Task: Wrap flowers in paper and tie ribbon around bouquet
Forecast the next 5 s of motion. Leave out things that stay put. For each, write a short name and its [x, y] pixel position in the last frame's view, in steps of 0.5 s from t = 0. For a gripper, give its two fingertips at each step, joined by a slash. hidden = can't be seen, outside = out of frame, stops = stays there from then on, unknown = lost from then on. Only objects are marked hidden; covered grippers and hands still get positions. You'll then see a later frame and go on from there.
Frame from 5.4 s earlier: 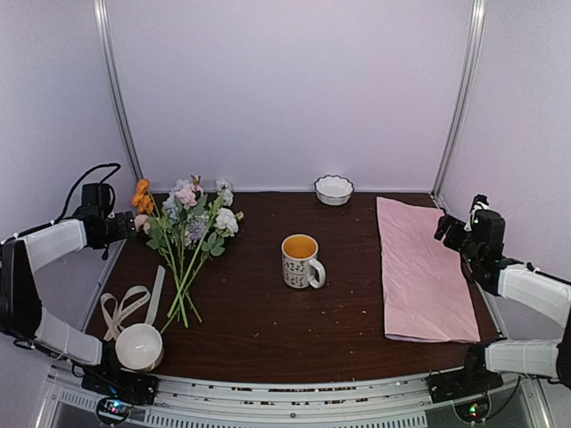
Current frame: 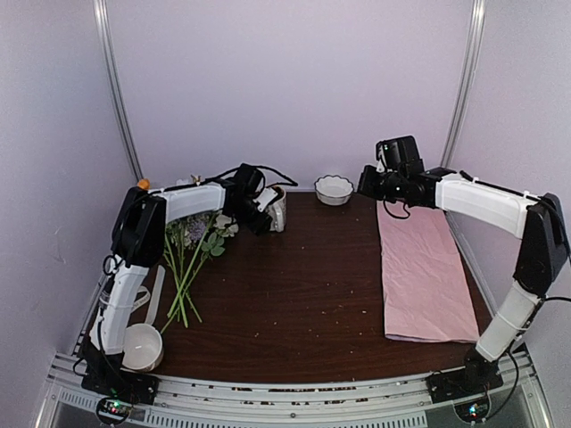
patterned mug with orange interior: [275, 209] [276, 205] [276, 202] [277, 199] [278, 195] [278, 192] [279, 189] stops
pink and purple wrapping paper: [423, 273] [422, 274] [420, 275] [419, 277] [418, 278] [417, 279] [415, 280] [365, 297] [308, 312] stops
robot's left gripper: [258, 221]/[269, 231] [270, 218]/[285, 219] [287, 209]/[299, 204] [273, 197]/[287, 195] [259, 196]/[276, 197] [230, 187]/[250, 193] [211, 208]/[232, 217] [193, 222]/[215, 231] [207, 248]/[226, 260] [222, 280]/[239, 293] [233, 280]/[249, 293]
robot's right gripper: [362, 184]/[362, 184] [397, 185]/[397, 185] [421, 222]/[421, 222] [422, 227]/[422, 227] [412, 239]/[421, 239] [379, 288]/[399, 284] [384, 302]/[384, 302] [311, 319]/[313, 318] [325, 293]/[348, 285] [334, 269]/[349, 270] [331, 272]/[339, 274]

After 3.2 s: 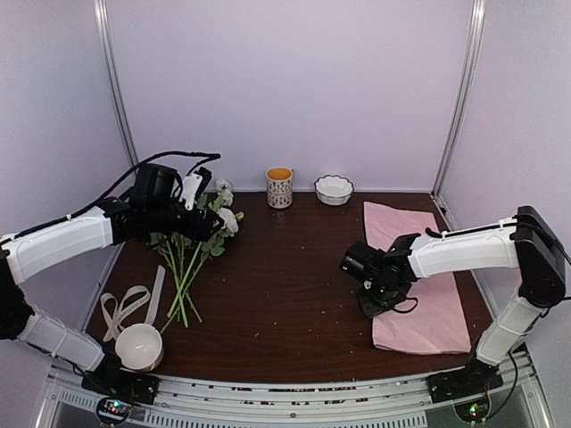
pink and purple wrapping paper: [415, 281] [335, 305] [308, 312] [309, 313] [310, 314] [309, 314] [307, 315] [305, 316] [316, 310] [306, 315] [300, 316]
robot's left gripper: [202, 214]/[223, 223] [192, 231]/[212, 241] [215, 269]/[233, 282] [229, 283]/[246, 295] [234, 280]/[249, 293] [235, 279]/[250, 293] [235, 279]/[250, 293] [235, 279]/[250, 293] [236, 259]/[251, 273] [242, 207]/[260, 213] [241, 228]/[261, 229]
robot's right gripper: [374, 307]/[374, 307] [277, 330]/[296, 315] [349, 272]/[368, 272] [332, 274]/[342, 275] [334, 267]/[345, 270] [334, 273]/[347, 276] [330, 272]/[338, 276] [338, 281]/[338, 281] [336, 251]/[336, 251] [285, 259]/[285, 259] [269, 273]/[269, 273]

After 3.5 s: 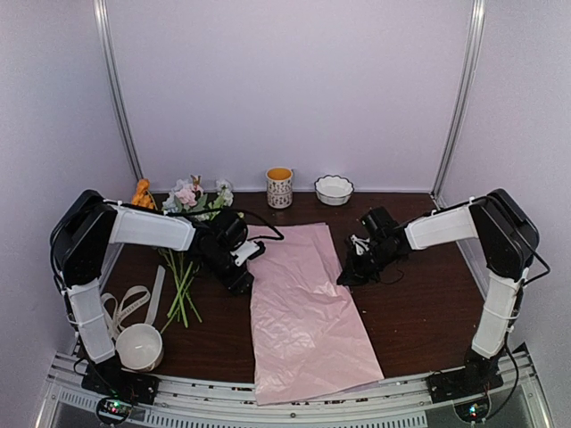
pink and purple wrapping paper: [305, 316] [317, 309] [305, 316] [300, 316] [299, 315] [297, 313] [291, 308] [288, 307] [279, 309] [256, 319] [260, 321]
robot's left gripper: [235, 279]/[250, 293] [237, 255]/[252, 269] [243, 208]/[261, 213] [241, 229]/[261, 230] [255, 240]/[256, 240] [235, 246]/[235, 246] [212, 256]/[212, 256] [209, 257]/[209, 257] [193, 247]/[193, 247] [171, 254]/[171, 254] [173, 255]/[173, 255]
robot's right gripper: [338, 282]/[339, 282] [333, 248]/[334, 248] [284, 262]/[284, 261] [269, 274]/[269, 274] [266, 276]/[266, 276] [318, 218]/[344, 214] [314, 278]/[338, 279] [291, 280]/[303, 286] [313, 273]/[318, 274] [331, 285]/[364, 277] [308, 302]/[340, 291]

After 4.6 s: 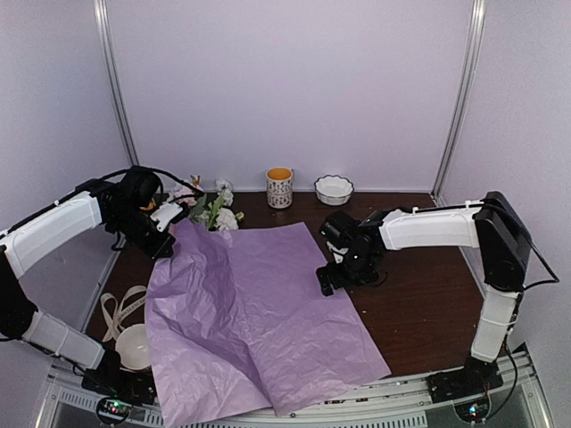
pink and purple wrapping paper: [255, 321] [262, 321] [269, 321] [313, 312] [342, 308] stops
small white flower with light green stem: [203, 237] [203, 237] [203, 237] [203, 237] [203, 237] [203, 237] [203, 237] [203, 237] [203, 239] [199, 218] [214, 127]
robot's left gripper: [171, 254]/[171, 254] [174, 255]/[174, 255] [177, 254]/[177, 254] [212, 262]/[212, 262] [234, 287]/[239, 289] [220, 263]/[234, 270] [191, 230]/[200, 232] [195, 255]/[200, 257] [189, 258]/[194, 260] [185, 252]/[186, 252] [190, 183]/[191, 183]
robot's right gripper: [323, 292]/[356, 282] [302, 300]/[333, 290] [321, 291]/[322, 291] [403, 266]/[403, 266] [401, 242]/[404, 241] [398, 234]/[419, 228] [391, 278]/[408, 274] [384, 272]/[402, 268] [381, 270]/[399, 265] [379, 258]/[398, 253] [338, 239]/[357, 230]

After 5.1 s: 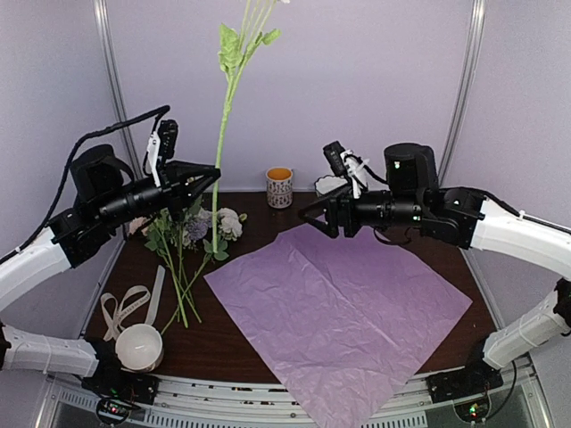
small white flower with light green stem: [233, 89] [279, 100] [294, 114] [338, 225] [354, 261] [358, 267] stops
pink rose stem: [184, 223] [184, 223] [184, 223] [184, 223] [184, 223] [181, 216] [180, 215] [176, 163] [234, 102] [267, 119] [330, 189]
robot's left gripper: [218, 171]/[218, 172] [259, 191]/[259, 192] [264, 196]/[269, 211] [190, 212]/[210, 211] [171, 241]/[185, 238] [181, 248]/[182, 248] [179, 244]/[180, 244] [183, 196]/[184, 196] [255, 153]/[255, 154] [275, 151]/[275, 153] [231, 191]/[255, 196]
robot's right gripper: [300, 213]/[317, 202] [264, 153]/[275, 147] [284, 161]/[284, 161] [345, 249]/[346, 249] [351, 257]/[365, 259] [354, 254]/[367, 257] [355, 255]/[369, 257] [345, 237]/[361, 238] [269, 189]/[282, 177] [269, 188]/[269, 188] [336, 252]/[337, 252]

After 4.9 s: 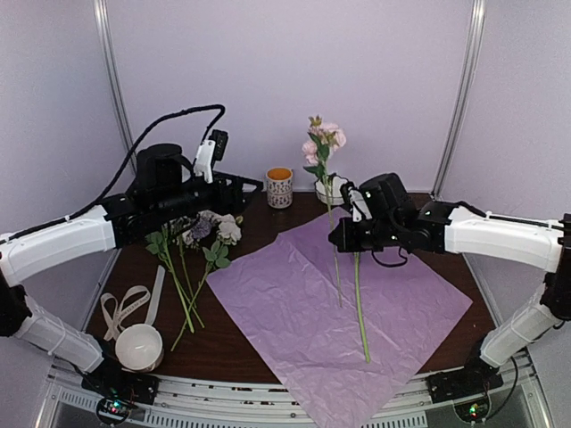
pink rose stem: [329, 185] [337, 224] [343, 256] stops
large white rose stem with bud: [211, 266] [211, 266] [211, 266] [204, 241] [217, 189] [239, 151] [286, 178] [341, 235] [375, 272] [386, 275] [386, 275]
pale blue flower stem: [183, 231] [183, 230] [183, 229] [182, 229] [182, 231] [183, 232] [183, 232] [183, 232] [183, 232] [180, 215] [199, 128]
robot's left gripper: [240, 180]/[262, 185] [200, 247]/[219, 249] [203, 262]/[216, 263] [207, 261]/[208, 261] [206, 191]/[207, 191] [248, 164]/[248, 164] [246, 174]/[260, 178] [186, 220]/[206, 216] [175, 246]/[191, 243] [182, 248]/[183, 248] [196, 171]/[197, 171]
robot's right gripper: [330, 238]/[330, 238] [344, 273]/[358, 274] [354, 269]/[369, 269] [365, 265]/[381, 265] [310, 225]/[322, 221] [236, 215]/[251, 205] [265, 214]/[266, 214] [346, 275]/[349, 275] [357, 258]/[373, 256] [355, 250]/[371, 247] [310, 214]/[325, 210]

